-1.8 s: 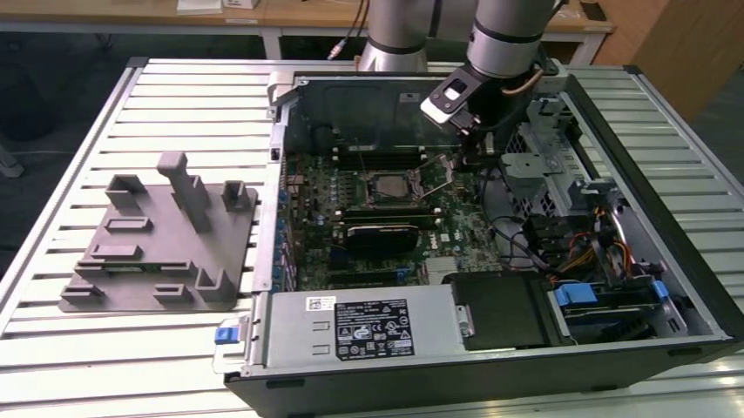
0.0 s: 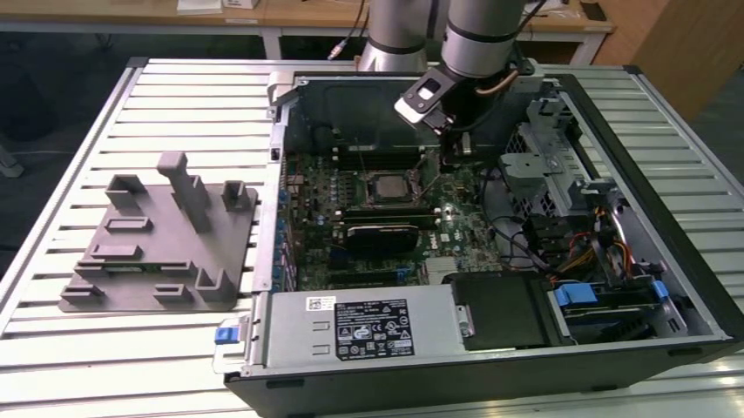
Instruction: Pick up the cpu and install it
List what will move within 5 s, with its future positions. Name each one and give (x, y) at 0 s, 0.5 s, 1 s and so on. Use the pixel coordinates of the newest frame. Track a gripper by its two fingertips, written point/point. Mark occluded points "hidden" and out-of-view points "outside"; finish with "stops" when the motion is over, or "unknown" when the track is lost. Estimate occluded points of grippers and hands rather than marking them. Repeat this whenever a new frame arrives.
metal CPU socket load plate: (427, 174) (423, 173) (420, 172) (416, 172) (413, 172) (410, 172) (407, 173) (403, 174) stops
gripper: (441, 175)/(441, 175) (436, 175)/(436, 175) (431, 175)/(431, 175) (426, 176)/(426, 175) (421, 176)/(421, 175) (416, 176)/(416, 175) (410, 176)/(410, 176) (404, 177)/(404, 176) (399, 177)/(399, 177) (394, 178)/(394, 177) (392, 178)/(392, 178)

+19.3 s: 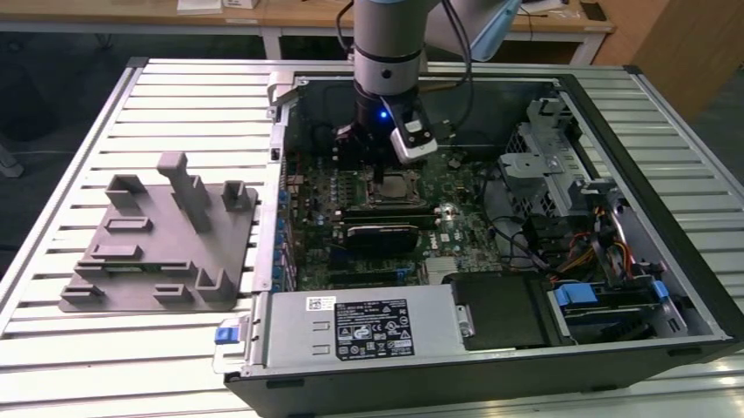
gripper: (378, 183)/(377, 183) (378, 183)/(377, 183) (385, 183)/(385, 183) (391, 182)/(391, 182) (392, 178)/(392, 178) (393, 174)/(392, 174) (393, 173)/(393, 173) (393, 173)/(393, 173) (393, 173)/(393, 173) (394, 169)/(393, 169) (394, 167)/(394, 167)

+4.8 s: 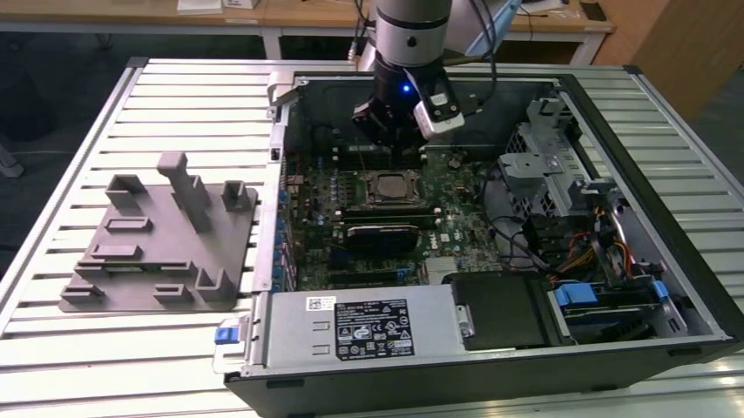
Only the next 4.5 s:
gripper: (394, 167)/(394, 167) (394, 167)/(394, 167) (394, 167)/(393, 167) (392, 167)/(391, 167) (387, 167)/(387, 167) (381, 167)/(381, 167) (374, 167)/(374, 167) (367, 167)/(366, 167) (358, 167)/(358, 167) (352, 167)/(351, 167)

